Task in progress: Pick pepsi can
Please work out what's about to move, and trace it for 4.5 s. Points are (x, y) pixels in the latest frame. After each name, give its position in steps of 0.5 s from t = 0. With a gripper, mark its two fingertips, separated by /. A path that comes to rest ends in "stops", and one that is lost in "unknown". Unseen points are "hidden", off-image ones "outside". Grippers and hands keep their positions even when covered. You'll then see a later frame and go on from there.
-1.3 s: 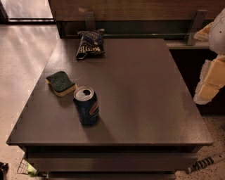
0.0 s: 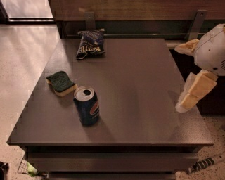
robot gripper: (179, 109)/(176, 49) (160, 115)/(159, 57) (142, 120)/(142, 66) (127, 124)/(128, 72) (118, 126)/(122, 74) (106, 130)/(111, 78) (92, 131)/(97, 83) (81, 123)/(86, 89) (78, 117)/(82, 95) (78, 118)/(81, 95)

